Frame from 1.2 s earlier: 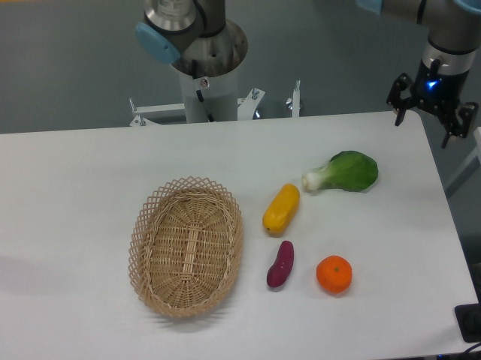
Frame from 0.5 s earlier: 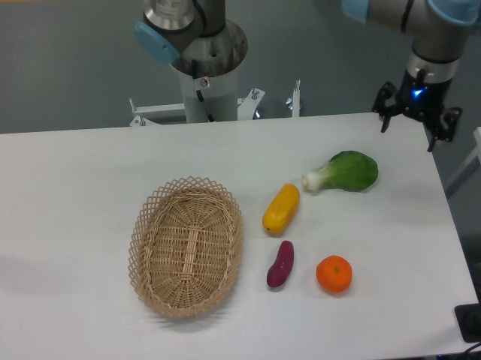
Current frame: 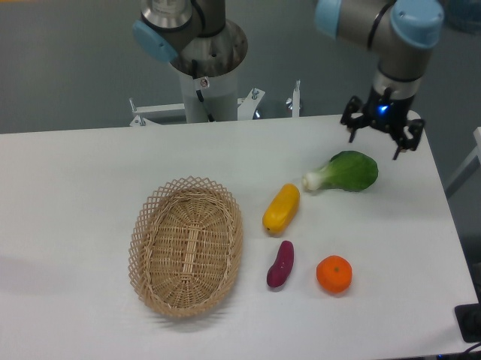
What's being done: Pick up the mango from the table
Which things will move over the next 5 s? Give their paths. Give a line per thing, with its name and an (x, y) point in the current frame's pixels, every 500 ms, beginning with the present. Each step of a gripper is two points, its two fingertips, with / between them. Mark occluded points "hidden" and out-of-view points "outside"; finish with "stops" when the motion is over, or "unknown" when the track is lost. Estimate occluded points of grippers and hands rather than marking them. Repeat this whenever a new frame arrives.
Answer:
yellow mango: (281, 209) (281, 209) (281, 209) (280, 208) (278, 207) (277, 208) (300, 208) (333, 204) (370, 181) (387, 156) (392, 151)
gripper: (393, 156)/(353, 141) (350, 178)/(311, 165) (308, 199)/(271, 185) (295, 213)/(259, 199) (292, 217)/(257, 202) (289, 217)/(266, 207) (298, 221)/(276, 212) (345, 212)/(324, 205) (383, 193)/(362, 185) (398, 162)/(377, 152) (403, 159)/(382, 149)

